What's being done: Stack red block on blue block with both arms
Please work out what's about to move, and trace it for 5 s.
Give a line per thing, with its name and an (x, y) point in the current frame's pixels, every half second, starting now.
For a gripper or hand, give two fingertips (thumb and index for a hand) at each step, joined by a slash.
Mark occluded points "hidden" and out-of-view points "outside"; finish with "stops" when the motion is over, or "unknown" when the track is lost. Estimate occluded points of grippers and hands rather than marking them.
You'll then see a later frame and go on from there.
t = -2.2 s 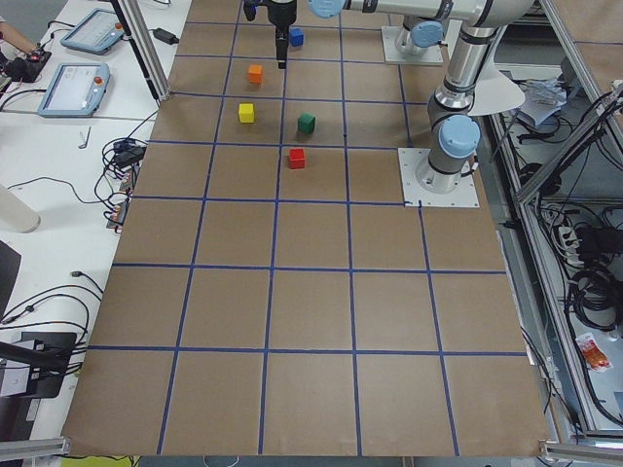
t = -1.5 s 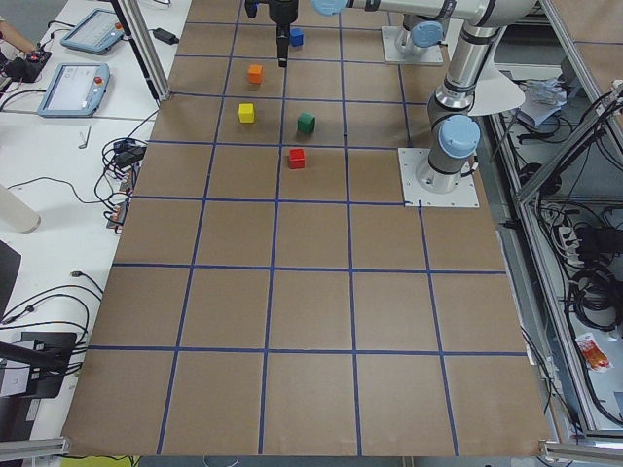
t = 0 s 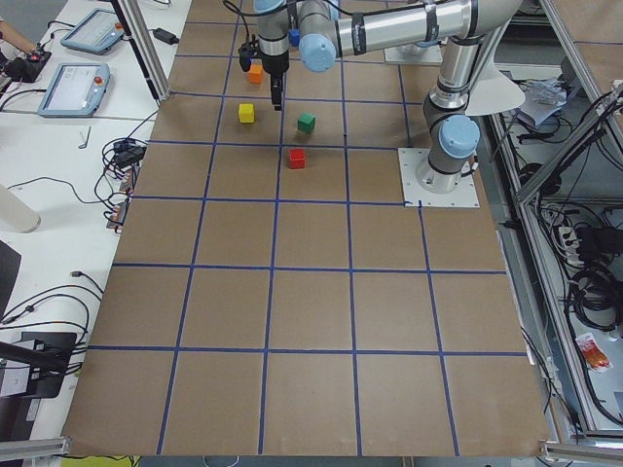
red block: (297, 159) (297, 159) (297, 159) (293, 150) (280, 119) (282, 97) (280, 93) stops
person's hand: (32, 53)/(39, 54) (32, 53)/(39, 54) (32, 53)/(39, 54) (30, 53)/(36, 54) (20, 53)/(27, 54) stops
robot's left gripper: (283, 127)/(284, 107) (295, 153)/(294, 134) (297, 162)/(296, 147) (291, 157)/(290, 146) (279, 128)/(278, 117) (285, 95)/(283, 85) (285, 93)/(283, 83) (272, 87)/(271, 70) (265, 81)/(267, 63) (284, 68)/(288, 49) (291, 65)/(296, 47)
robot's right gripper: outside outside outside outside outside outside outside outside outside outside (279, 19)/(285, 7)

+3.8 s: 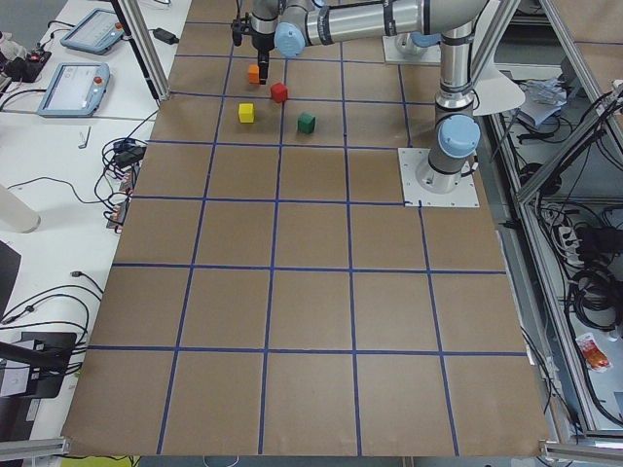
red block: (279, 92) (279, 92) (279, 92) (279, 92) (279, 92) (279, 92) (279, 92) (279, 92) (279, 92) (279, 92) (279, 79)
robot's left gripper: (265, 83)/(265, 65) (276, 71)/(279, 52) (290, 66)/(295, 47) (293, 62)/(298, 44) (293, 63)/(298, 45) stops
robot's right gripper: outside outside (284, 8)/outside (275, 36)/(283, 25) (271, 55)/(284, 46) (271, 72)/(286, 63) (272, 81)/(288, 73) (273, 88)/(290, 79) (274, 93)/(291, 84) (278, 95)/(288, 89) (272, 87)/(282, 82)

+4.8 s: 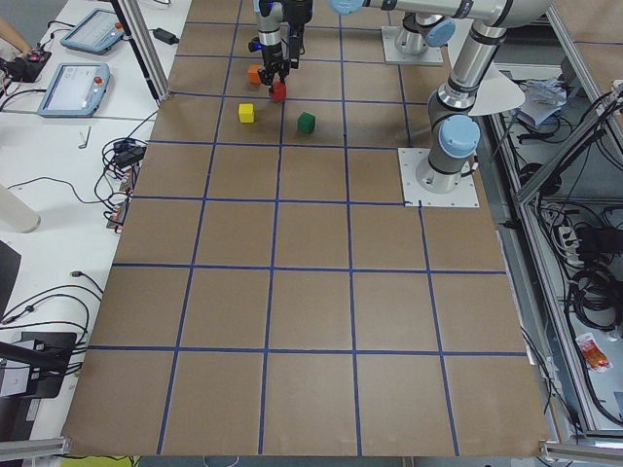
red block: (278, 91) (280, 64) (282, 37) (283, 17) hidden hidden (295, 20) stops
robot's right gripper: (277, 94)/(286, 89) (270, 72)/(279, 66) (276, 40)/(283, 33) (291, 11)/(294, 4) (295, 4)/outside (296, 12)/(295, 6) (299, 21)/(298, 15) (301, 29)/(300, 22) stops

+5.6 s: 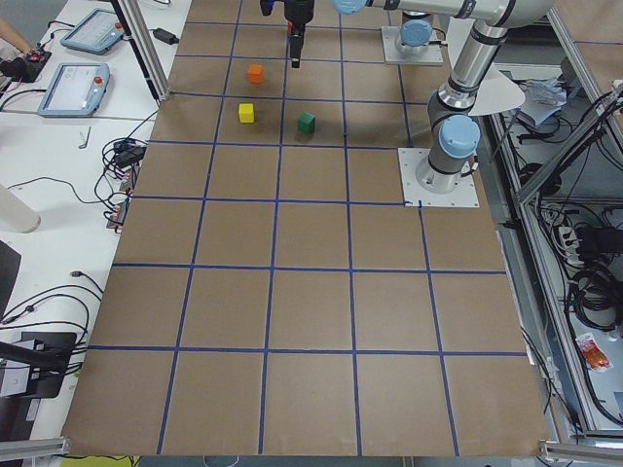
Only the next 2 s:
robot's right gripper: (295, 9)/outside outside outside outside outside

